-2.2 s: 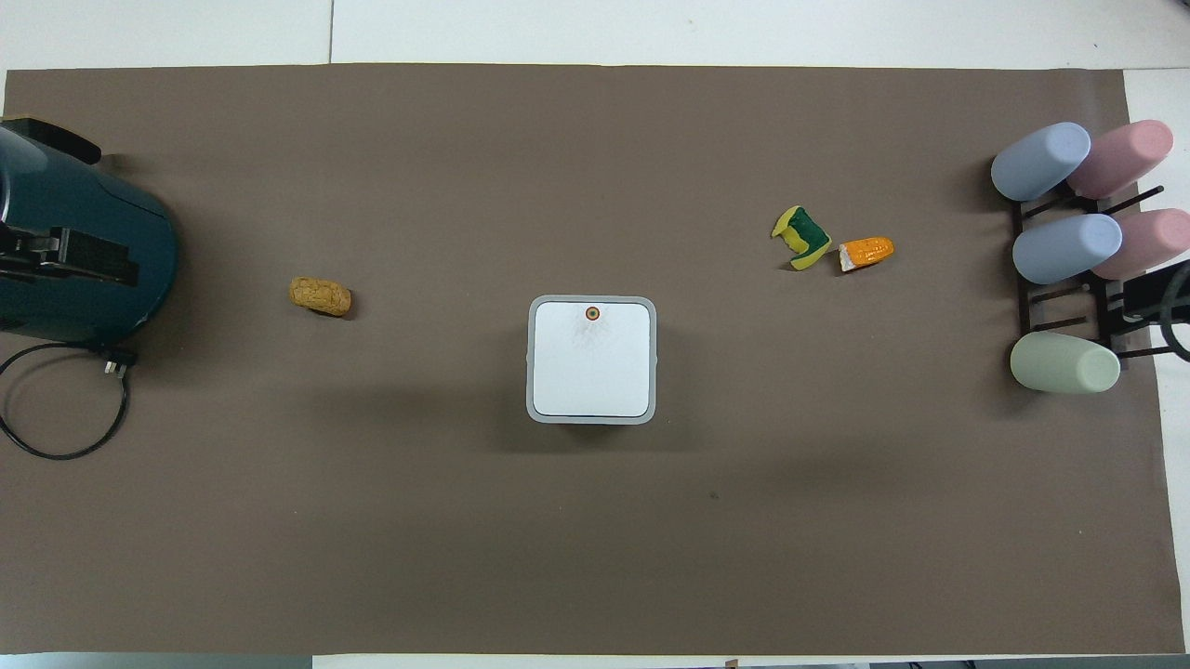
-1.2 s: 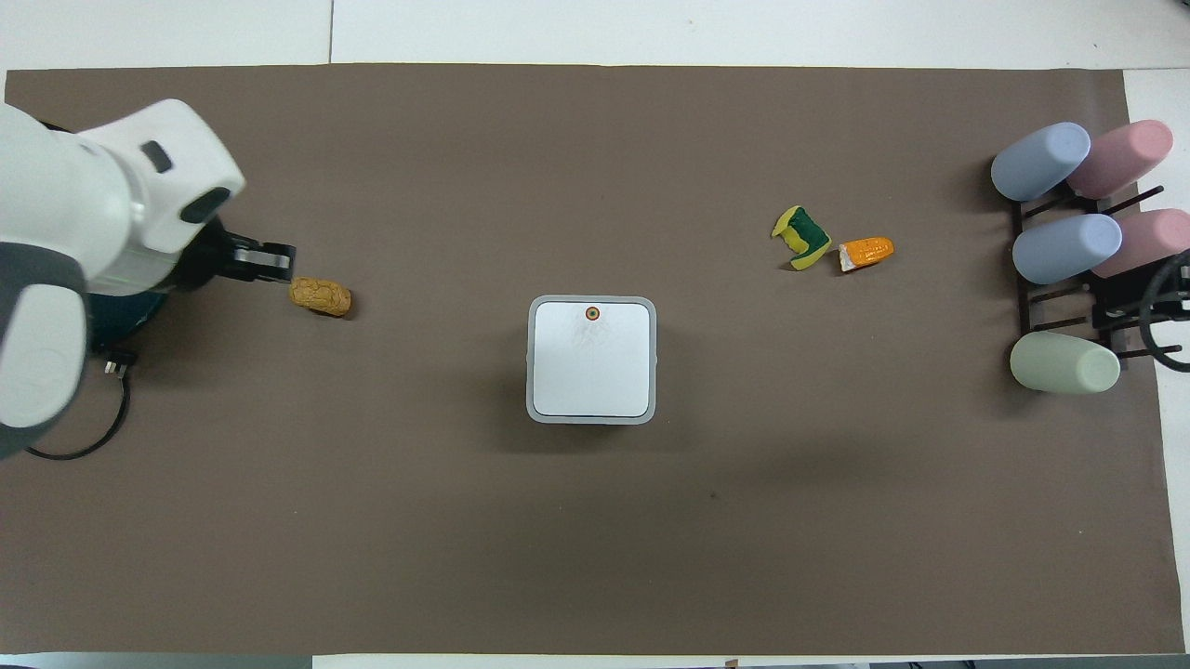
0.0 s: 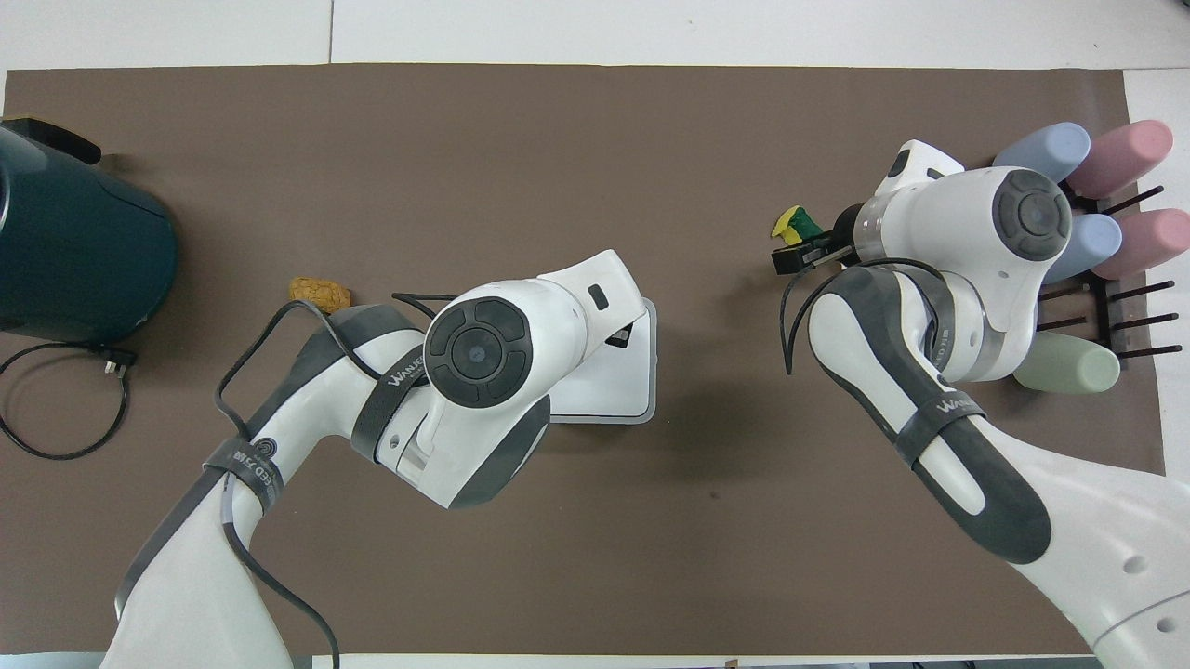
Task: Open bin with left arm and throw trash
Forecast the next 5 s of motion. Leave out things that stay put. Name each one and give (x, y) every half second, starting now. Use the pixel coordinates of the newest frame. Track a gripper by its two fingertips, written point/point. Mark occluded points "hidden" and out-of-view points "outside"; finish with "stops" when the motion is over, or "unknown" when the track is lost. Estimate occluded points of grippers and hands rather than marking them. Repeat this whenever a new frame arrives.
white bin lid: (591, 361) (591, 363) (591, 382) (591, 403) stops
green and yellow scrap: (801, 236) (800, 236) (791, 237) (723, 256) (615, 308) (572, 361) (563, 381) stops
brown bread-like piece: (320, 295) (320, 295) (320, 295) (320, 295) (320, 295) (320, 295) (320, 295) (320, 295) (329, 286) (420, 286) (548, 325)
robot's left gripper: (587, 310)/(586, 310) (575, 328)/(574, 328) (463, 348)/(449, 346) (314, 308)/(233, 313) (188, 283)/(96, 284) (202, 249)/(113, 250) (304, 239)/(233, 237) (343, 294)/(280, 291) (343, 278)/(292, 279) (435, 265)/(378, 272) (582, 321)/(525, 328)
robot's right gripper: (841, 233)/(782, 257) (823, 224)/(769, 253) (805, 238)/(775, 254) (749, 236)/(746, 237) (588, 317)/(585, 316) (596, 336)/(574, 330) (641, 328)/(568, 305) (816, 243)/(744, 244) (872, 264)/(809, 280) (911, 268)/(846, 266) (878, 269)/(823, 240)

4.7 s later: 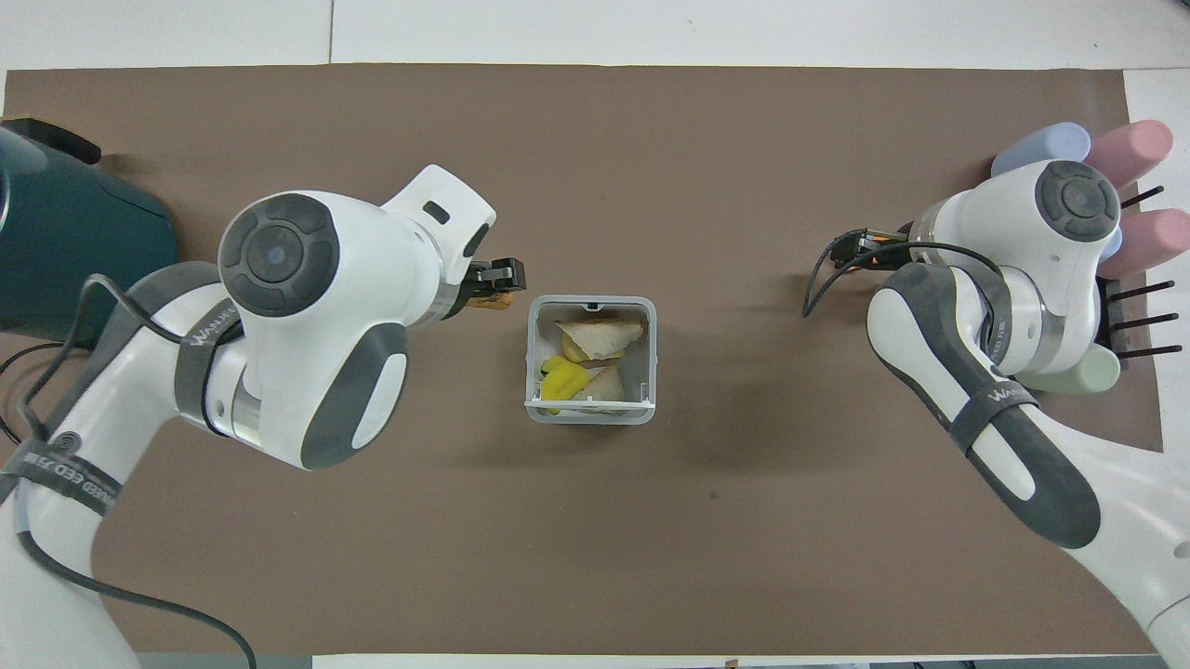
brown bread-like piece: (483, 292) (597, 349) (612, 392) (612, 392) (612, 392) (612, 392) hidden hidden (612, 392) stops
orange scrap with white end: hidden (865, 253) (865, 253) (865, 269) (866, 275) (796, 266) (588, 353) (575, 366) (556, 362) stops
robot's left gripper: (509, 281)/(451, 289) (611, 336)/(547, 343) (593, 329)/(518, 340) (392, 290)/(313, 298) (218, 288)/(131, 285) (110, 292)/(13, 285) (91, 282)/outside (93, 298)/outside stops
robot's right gripper: (903, 277)/(840, 261) (876, 260)/(825, 227) (869, 271)/(821, 236) (875, 279)/(826, 244) (873, 282)/(843, 263) (788, 270)/(764, 259) (613, 348)/(585, 338) (619, 356)/(569, 339) (737, 310)/(658, 285) (997, 309)/(891, 293) (1123, 316)/(1020, 308)

